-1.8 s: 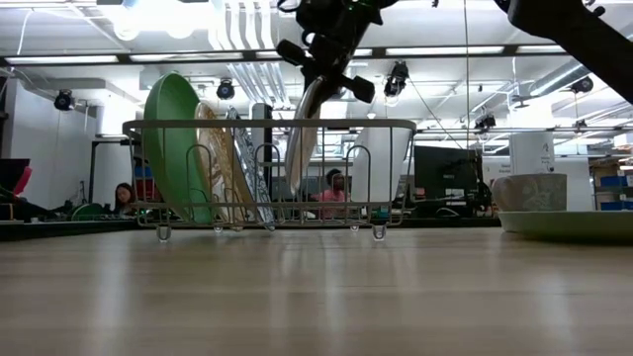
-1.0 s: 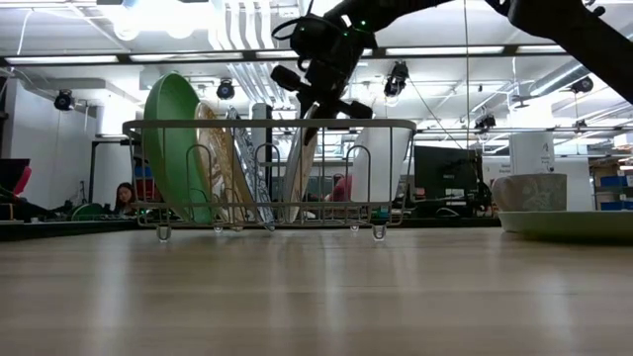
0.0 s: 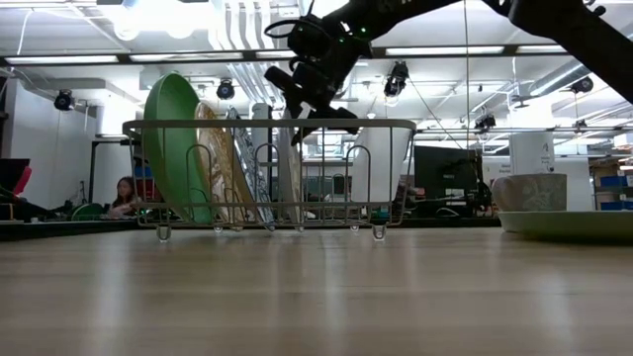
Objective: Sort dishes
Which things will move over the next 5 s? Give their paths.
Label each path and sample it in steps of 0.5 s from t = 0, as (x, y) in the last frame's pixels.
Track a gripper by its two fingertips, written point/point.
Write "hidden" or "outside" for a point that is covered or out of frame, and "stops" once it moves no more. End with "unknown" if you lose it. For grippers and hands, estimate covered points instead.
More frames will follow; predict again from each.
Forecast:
pale green plate: (584, 225) (584, 225) (584, 225) (584, 225) (584, 225) (584, 225) (584, 225) (584, 225) (576, 225) (538, 156) hidden
right gripper: (294, 121)/(293, 145) (293, 117)/(301, 131) (328, 98)/(337, 103) (412, 67)/(416, 70) (494, 84)/(497, 87) (541, 139)/(546, 143) (554, 184)/(563, 190) (562, 217)/(576, 242) (559, 226)/(565, 241) (543, 95)/(549, 104) outside

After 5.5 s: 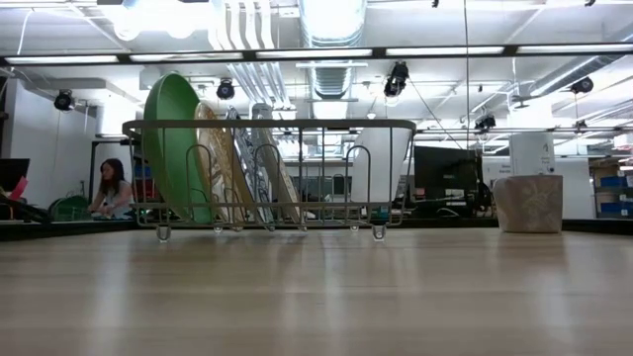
pale green plate: hidden (408, 3) (354, 44) (325, 116) (318, 160) (315, 167) (313, 168) (308, 170) (308, 176) (327, 189) (332, 189)
right gripper: outside outside (354, 0)/(359, 3) (326, 55)/(323, 58) (307, 105)/(303, 110) (301, 114)/(301, 123) (297, 115)/(302, 128) (291, 118)/(303, 132) (285, 120)/(301, 135) (284, 120)/(303, 136) (294, 129)/(314, 140)

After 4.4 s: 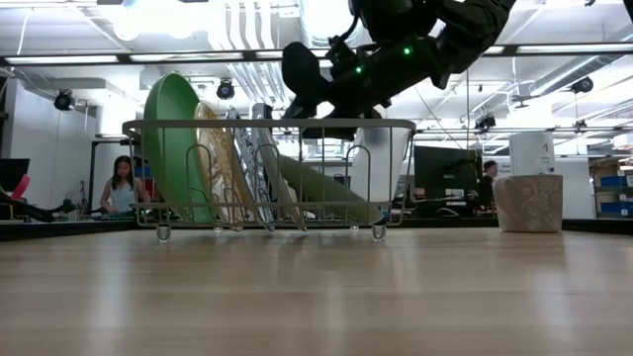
pale green plate: (326, 189) (331, 189) (334, 189) (334, 189) (334, 189) (332, 186) (325, 180) (319, 173) (306, 135) (300, 107) (311, 124)
right gripper: (282, 119)/(301, 135) (292, 127)/(312, 139) (301, 124)/(320, 132) (306, 102)/(318, 109) (305, 125)/(311, 129) (298, 138)/(303, 144) (298, 142)/(300, 148) (299, 146)/(296, 152) (288, 97)/(285, 101) (295, 55)/(291, 59) (310, 68)/(306, 71)

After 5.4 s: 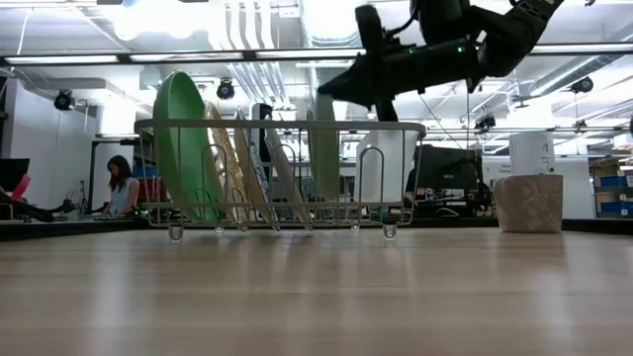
pale green plate: (323, 145) (318, 99) (311, 44) (288, 63) (264, 82) (291, 149) stops
right gripper: (321, 88)/(318, 91) (329, 44)/(325, 47) (350, 11)/(346, 13) (335, 23)/(331, 23) (320, 35)/(316, 33) (300, 73)/(319, 88) (322, 54)/(337, 70) (359, 58)/(379, 74) (399, 68)/(427, 85) (407, 88)/(447, 102) (388, 104)/(437, 115)

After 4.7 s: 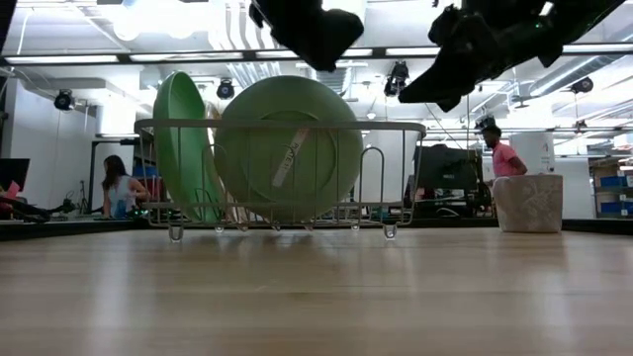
right gripper: (399, 99)/(445, 111) (382, 107)/(431, 119) (385, 109)/(436, 122) (388, 112)/(438, 126) (387, 109)/(437, 126) (387, 108)/(437, 126) (387, 109)/(438, 126) (388, 110)/(439, 128) (389, 111)/(440, 129) outside outside
left gripper: (319, 69)/(332, 71) (337, 69)/(344, 72) (350, 53)/(357, 56) (355, 52)/(362, 55) (359, 55)/(368, 58) (366, 53)/(375, 56) (336, 91)/(344, 93) (330, 83)/(337, 85) (334, 43)/(340, 45) (340, 27)/(345, 29) (346, 18)/(351, 20)

